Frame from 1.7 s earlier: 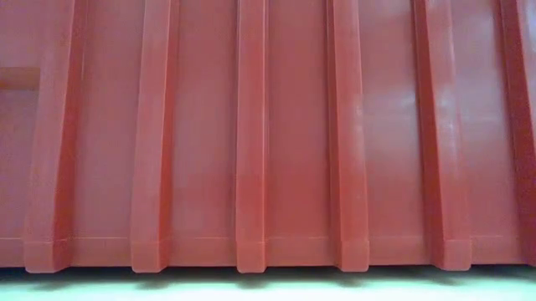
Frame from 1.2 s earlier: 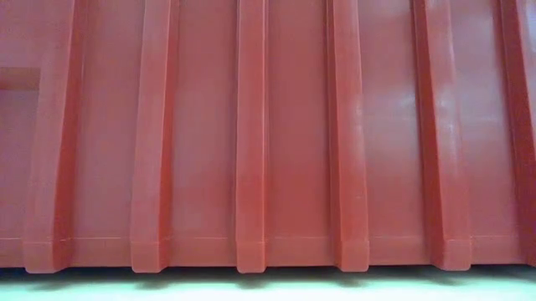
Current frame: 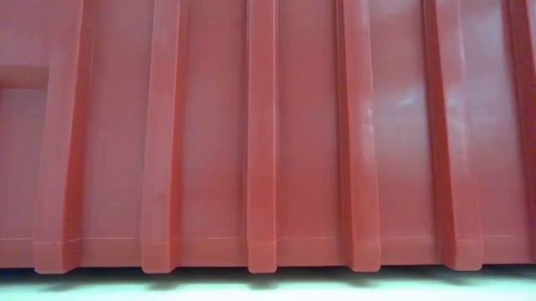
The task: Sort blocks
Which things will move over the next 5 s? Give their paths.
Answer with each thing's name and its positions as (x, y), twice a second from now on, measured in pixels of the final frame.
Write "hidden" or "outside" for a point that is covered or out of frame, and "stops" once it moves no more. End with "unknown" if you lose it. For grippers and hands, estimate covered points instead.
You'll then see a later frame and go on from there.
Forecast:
red ribbed plastic bin: (281, 134) (280, 133) (279, 133) (278, 132) (279, 132) (278, 132) (276, 131) (274, 132) (275, 132) (283, 131) (293, 130)

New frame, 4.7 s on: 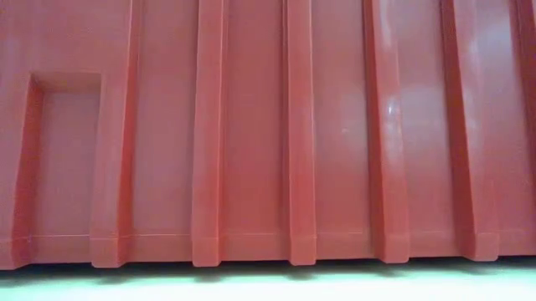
red ribbed plastic bin: (286, 130) (296, 130) (297, 130) (297, 130) (297, 130) (297, 130) (294, 130) (297, 135) (301, 142) (305, 145) (310, 146)

